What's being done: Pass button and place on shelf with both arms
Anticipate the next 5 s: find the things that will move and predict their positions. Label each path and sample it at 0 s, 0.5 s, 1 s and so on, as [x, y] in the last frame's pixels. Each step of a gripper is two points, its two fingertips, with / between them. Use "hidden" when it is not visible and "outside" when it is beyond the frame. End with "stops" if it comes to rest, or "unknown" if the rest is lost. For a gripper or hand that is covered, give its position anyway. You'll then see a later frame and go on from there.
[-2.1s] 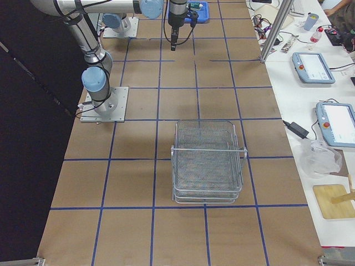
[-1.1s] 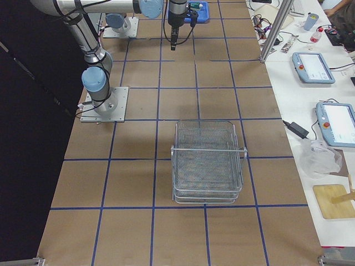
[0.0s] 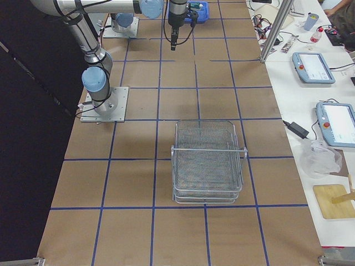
robot's left gripper: outside [188, 3]/[188, 8] [187, 7]/[186, 12] [186, 9]/[186, 12] [186, 9]/[186, 12] [186, 8]/[186, 10] [190, 9]/[190, 10] [196, 15]/[196, 13] [200, 14]/[201, 10] stops
robot's right gripper: [174, 39]/[173, 50] [174, 40]/[173, 51] [175, 40]/[173, 50] [175, 40]/[173, 50] [175, 39]/[173, 50] [176, 39]/[175, 50] [179, 38]/[176, 49] [188, 34]/[180, 48] [197, 24]/[185, 37] [203, 17]/[187, 26] [210, 18]/[193, 24]

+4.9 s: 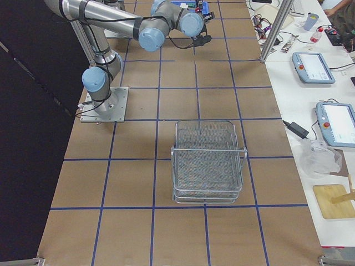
robot's left gripper: [201, 15]/[202, 10] [200, 13]/[201, 8] [201, 12]/[202, 7] [201, 13]/[202, 7] [201, 12]/[202, 7] [201, 12]/[202, 7] [201, 12]/[202, 7] [201, 12]/[202, 7] [201, 12]/[202, 7] [201, 12]/[202, 7] [200, 13]/[202, 1]
robot's right gripper: [208, 17]/[191, 24] [213, 19]/[197, 25] [213, 18]/[196, 23] [210, 15]/[193, 18] [207, 16]/[191, 18] [208, 17]/[191, 19] [209, 16]/[192, 18] [208, 16]/[193, 18] [207, 15]/[194, 17] [205, 14]/[197, 15] [205, 15]/[197, 15]

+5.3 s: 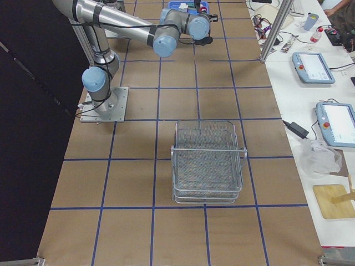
red push button: [203, 11] [201, 35] [199, 59] [197, 87] [195, 106] [195, 121] [195, 132] [194, 136] stops
robot's left gripper: [200, 12]/outside [205, 7]/outside [200, 1]/outside outside/[198, 1] outside outside outside stops
robot's right gripper: [208, 17]/[200, 18] [211, 33]/[204, 37] [205, 55]/[201, 62] [199, 84]/[198, 92] [199, 112]/[198, 120] [198, 122]/[197, 130] [198, 122]/[196, 134] [197, 112]/[193, 130] [192, 77]/[189, 93] [186, 49]/[185, 61] [175, 39]/[173, 50]

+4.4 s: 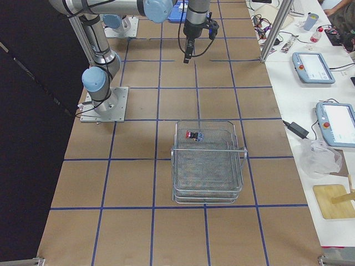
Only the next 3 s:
robot's right gripper: [187, 51]/[186, 63] [176, 40]/[174, 51] [171, 35]/[168, 45] [169, 32]/[167, 43] [169, 35]/[167, 45] [175, 35]/[173, 46] [176, 35]/[174, 46]

